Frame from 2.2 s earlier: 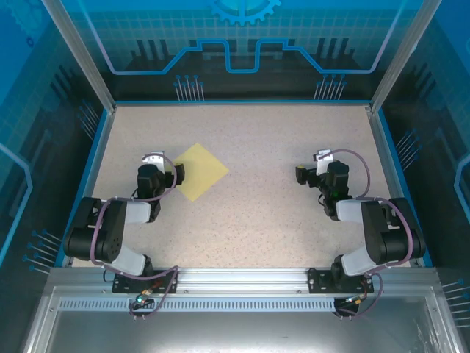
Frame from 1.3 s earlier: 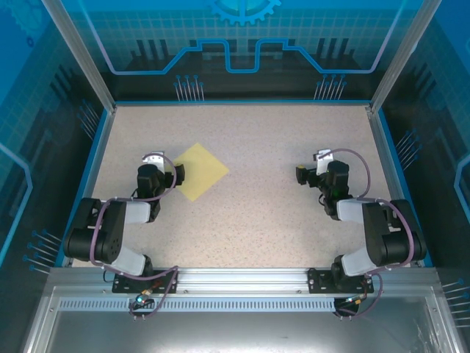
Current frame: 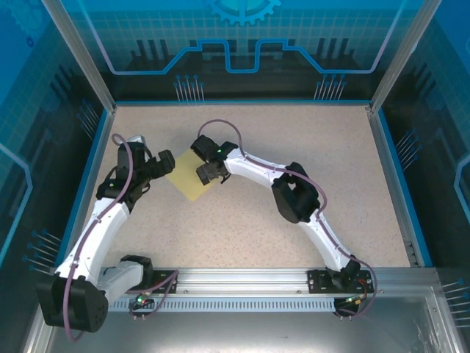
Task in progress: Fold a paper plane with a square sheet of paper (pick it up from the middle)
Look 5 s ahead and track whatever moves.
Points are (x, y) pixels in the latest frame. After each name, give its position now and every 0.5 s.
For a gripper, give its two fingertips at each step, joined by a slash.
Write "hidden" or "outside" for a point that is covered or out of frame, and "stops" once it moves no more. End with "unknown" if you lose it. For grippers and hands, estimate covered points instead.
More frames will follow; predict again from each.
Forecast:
yellow paper sheet: (195, 171) (202, 173) (258, 200) (258, 200) (264, 200) (267, 201) (269, 202) stops
robot's left gripper: (141, 166)/(166, 157) (141, 167)/(167, 157) (151, 169)/(174, 158) (174, 189)/(195, 177) (179, 194)/(199, 183) (189, 200)/(208, 188) stops
robot's right gripper: (208, 176)/(229, 165) (216, 179)/(236, 168) (275, 214)/(299, 205) (245, 195)/(267, 188) (251, 195)/(273, 193) (259, 192)/(284, 191) (258, 204)/(283, 201) (257, 207)/(281, 204) (258, 207)/(281, 205) (257, 206)/(280, 204) (263, 206)/(288, 205)

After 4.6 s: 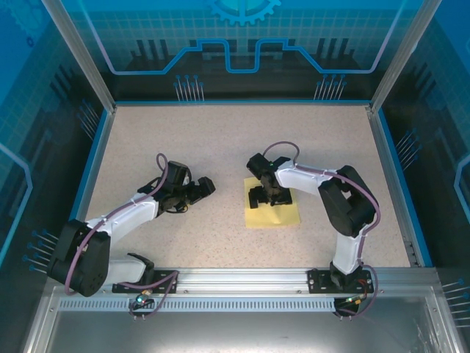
yellow paper sheet: (272, 201) (271, 202) (271, 202) (271, 202) (270, 202) (269, 202) (259, 200) (247, 198) (246, 197) (251, 197) (251, 197)
robot's left gripper: (191, 201)/(211, 189) (192, 201)/(211, 189) (192, 201)/(212, 189) (192, 201)/(212, 189) (192, 202)/(212, 189) (192, 202)/(212, 190) (192, 203)/(212, 191) (195, 202)/(214, 189) (202, 201)/(219, 189) (220, 198)/(230, 191) (235, 193)/(240, 189)
robot's right gripper: (257, 206)/(281, 203) (263, 209)/(289, 208) (262, 212)/(284, 212) (260, 206)/(284, 205) (259, 204)/(282, 203) (260, 204)/(277, 203) (248, 199)/(252, 199) (238, 196)/(245, 198) (250, 198)/(262, 199) (255, 197)/(266, 198) (255, 198)/(267, 198)

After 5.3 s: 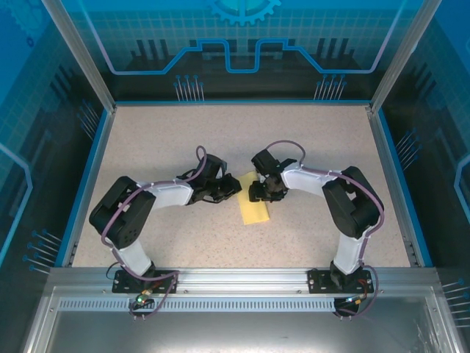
robot's left gripper: (239, 191)/(241, 189) (238, 190)/(238, 190) (230, 184)/(230, 184) (230, 186)/(230, 186) (236, 191)/(236, 191) (240, 193)/(240, 192) stops
robot's right gripper: (255, 199)/(267, 199) (254, 200)/(267, 199) (254, 200)/(267, 199) (253, 200)/(267, 199) (253, 201)/(267, 199) (253, 201)/(267, 199) (253, 201)/(267, 199) (253, 200)/(267, 199) (256, 190)/(270, 190) (250, 192)/(250, 192) (251, 197)/(251, 197)

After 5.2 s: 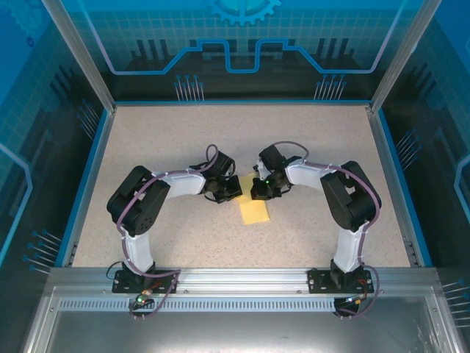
robot's right gripper: (254, 199)/(254, 199) (274, 204)/(274, 204) (252, 188)/(252, 188) (257, 191)/(257, 191) (252, 183)/(252, 183) (251, 183)/(251, 183) (259, 171)/(259, 171) (252, 177)/(252, 177) (267, 168)/(267, 168) (258, 202)/(258, 202) (260, 211)/(260, 211)

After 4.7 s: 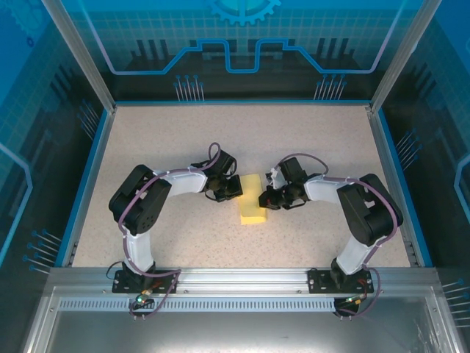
yellow paper sheet: (251, 199) (251, 199) (251, 199) (251, 199) (248, 199) (246, 199) (246, 201) (240, 210) (242, 208) (247, 204) (253, 204)
robot's left gripper: (238, 196)/(238, 196) (238, 196)/(238, 196) (238, 196)/(238, 196) (238, 196)/(238, 196) (235, 196)/(235, 196) (232, 183)/(233, 183) (233, 180)/(233, 180) (212, 196)/(213, 196) (197, 200)/(208, 195) (206, 200)/(219, 194) (242, 208)/(247, 206)
robot's right gripper: (259, 206)/(259, 206) (261, 211)/(261, 211) (265, 217)/(265, 217) (266, 208)/(266, 208) (258, 208)/(258, 208) (251, 196)/(251, 196) (254, 202)/(254, 202) (240, 213)/(240, 213) (236, 199)/(236, 199) (257, 189)/(257, 189) (276, 195)/(276, 195)

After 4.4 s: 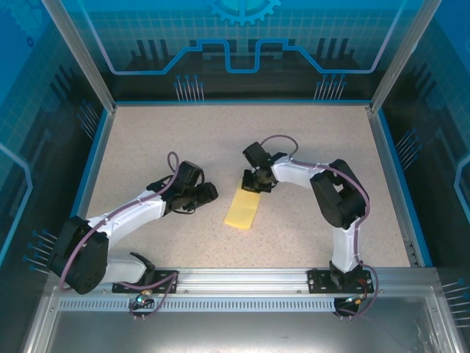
yellow paper sheet: (245, 204) (251, 204) (258, 204) (257, 203) (252, 203) stops
robot's left gripper: (200, 201)/(213, 195) (238, 209)/(244, 206) (251, 204)/(253, 203) (245, 208)/(246, 207) (232, 204)/(233, 204) (230, 203)/(231, 203) (244, 207)/(244, 207) (245, 212)/(245, 212) stops
robot's right gripper: (249, 189)/(249, 189) (276, 193)/(276, 193) (270, 197)/(270, 197) (272, 201)/(272, 201) (269, 201)/(270, 201) (254, 199)/(255, 199) (251, 208)/(251, 208) (253, 212)/(253, 212) (252, 212)/(252, 212) (252, 211)/(252, 211) (258, 210)/(258, 210)

